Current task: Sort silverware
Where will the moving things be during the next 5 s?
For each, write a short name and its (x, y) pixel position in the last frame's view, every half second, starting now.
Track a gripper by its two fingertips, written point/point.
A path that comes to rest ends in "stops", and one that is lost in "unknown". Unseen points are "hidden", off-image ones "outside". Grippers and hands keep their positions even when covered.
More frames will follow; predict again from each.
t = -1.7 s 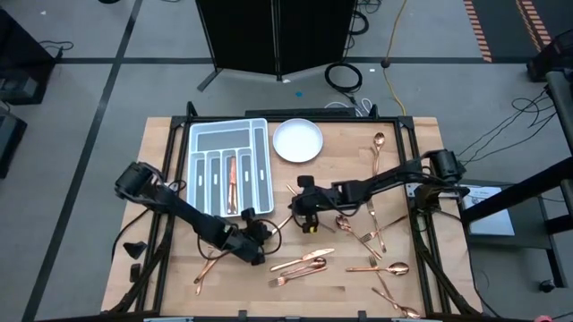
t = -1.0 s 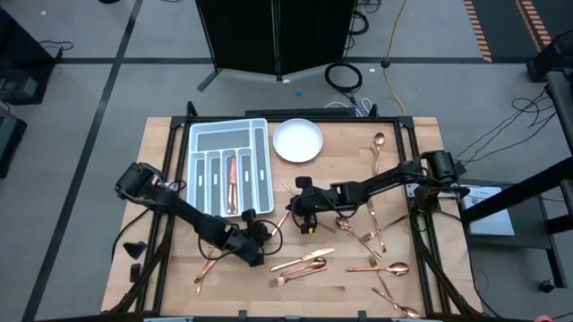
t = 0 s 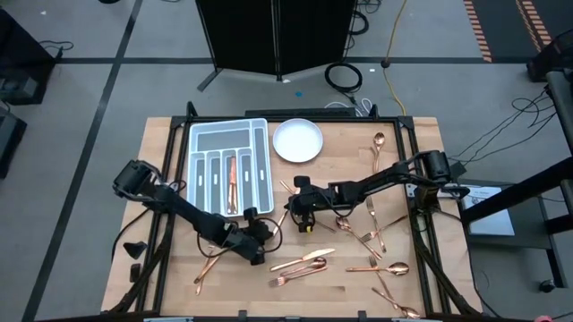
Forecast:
robot's left gripper: (273, 234)/(273, 234) (276, 233)/(276, 233) (274, 236)/(274, 236) (270, 245)/(270, 245) (266, 253)/(266, 253) (263, 258)/(263, 258) (263, 259)/(263, 259) (266, 251)/(266, 251) stops
robot's right gripper: (284, 207)/(284, 207) (284, 207)/(284, 207) (285, 207)/(285, 207) (285, 207)/(285, 207) (285, 207)/(285, 207) (284, 208)/(284, 208) (280, 217)/(280, 217) (276, 225)/(276, 225) (279, 233)/(276, 227) stops

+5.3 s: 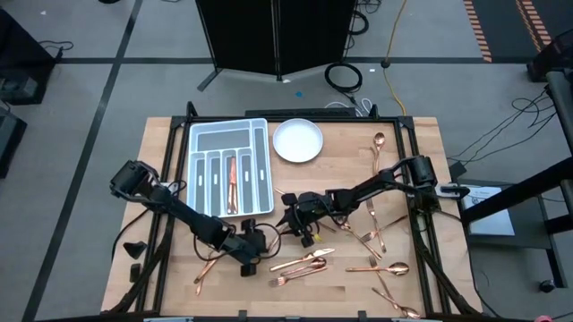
copper knife: (283, 227) (283, 227) (283, 227) (283, 227) (283, 227) (283, 228) (282, 230) (281, 233) (280, 235) stops
robot's left gripper: (264, 251)/(264, 251) (260, 252)/(260, 252) (269, 253)/(269, 253) (270, 253)/(270, 253) (270, 253)/(270, 253) (270, 254)/(270, 254) (266, 257)/(266, 257) (261, 262)/(261, 262) (257, 265)/(257, 265) stops
robot's right gripper: (278, 233)/(275, 226) (279, 231)/(277, 225) (279, 230)/(276, 223) (279, 230)/(276, 223) (279, 230)/(276, 223) (279, 230)/(276, 223) (277, 232)/(275, 225) (278, 237)/(275, 230) (278, 240)/(274, 233) (272, 248)/(268, 241) (279, 247)/(275, 241)

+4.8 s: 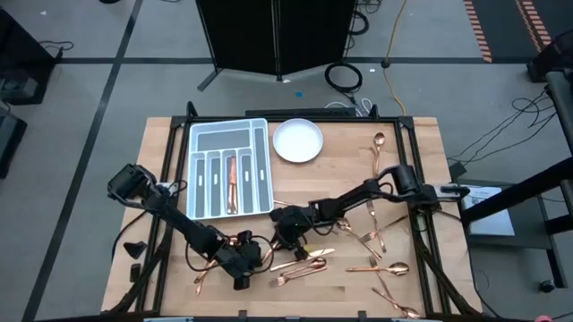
robot's left gripper: (256, 265)/(256, 265) (257, 265)/(257, 265) (259, 253)/(259, 258) (263, 242)/(264, 256) (265, 243)/(267, 256) (265, 243)/(267, 255) (266, 245)/(266, 249) (267, 246)/(267, 247) (266, 246)/(267, 247) (268, 244)/(269, 245) (269, 237)/(270, 247)
robot's right gripper: (275, 248)/(272, 242) (280, 246)/(276, 241) (279, 246)/(279, 245) (273, 245)/(273, 244) (270, 243)/(270, 242) (269, 243)/(269, 242) (269, 239)/(269, 238) (271, 238)/(270, 236) (279, 250)/(276, 240) (280, 248)/(277, 240) (282, 246)/(282, 245)

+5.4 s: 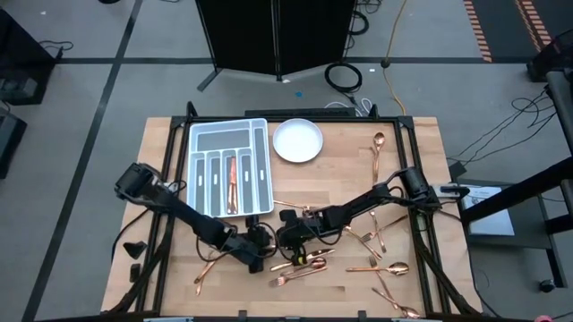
robot's left gripper: (273, 239)/(274, 251) (273, 240)/(273, 249) (274, 241)/(274, 241) (275, 240)/(275, 240) (277, 240)/(277, 240) (252, 241)/(252, 241) (248, 244)/(248, 244) stops
robot's right gripper: (277, 245)/(277, 245) (270, 239)/(270, 239) (283, 234)/(283, 234) (290, 239)/(290, 239) (292, 239)/(292, 239) (280, 240)/(280, 240) (274, 241)/(273, 235) (272, 243)/(272, 236) (272, 243)/(271, 237) (274, 245)/(274, 238) (276, 244)/(276, 238)

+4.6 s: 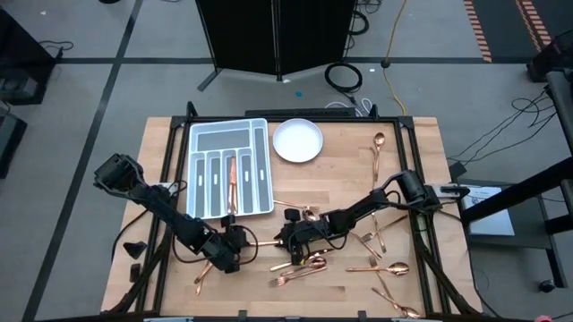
copper knife: (270, 243) (270, 243) (269, 243) (268, 242) (266, 242) (265, 242) (261, 240) (257, 237) (251, 230) (245, 223) (231, 184)
robot's left gripper: (247, 245)/(247, 245) (246, 244)/(246, 244) (245, 244)/(245, 244) (248, 245)/(248, 246) (257, 236)/(258, 248) (264, 232)/(265, 246) (264, 234)/(265, 247) (266, 233)/(266, 239) (266, 236)/(266, 238) (259, 221)/(260, 223) (229, 188)/(230, 188)
robot's right gripper: (275, 244)/(274, 238) (276, 244)/(276, 238) (279, 244)/(278, 238) (280, 242)/(280, 240) (278, 241)/(278, 240) (272, 240)/(271, 239) (264, 236)/(264, 235) (265, 235)/(265, 234) (264, 235)/(264, 230) (274, 226)/(273, 219) (283, 226)/(283, 220)

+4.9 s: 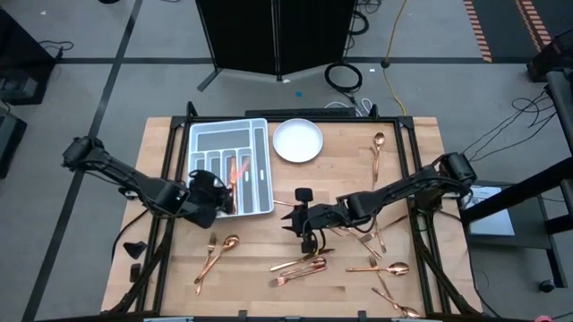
robot's left gripper: (231, 189)/(232, 189) (224, 190)/(226, 190) (223, 188)/(228, 187) (226, 184)/(232, 186) (251, 195)/(255, 201) (270, 219)/(271, 226) (282, 253)/(280, 260) (276, 259)/(274, 267) (273, 263)/(272, 270) (272, 268)/(272, 269) (271, 270)/(271, 271)
robot's right gripper: (282, 226)/(282, 220) (282, 227)/(282, 220) (282, 227)/(281, 220) (282, 227)/(282, 220) (292, 234)/(291, 227) (309, 260)/(308, 254) (299, 262)/(297, 256) (295, 267)/(293, 261) stops

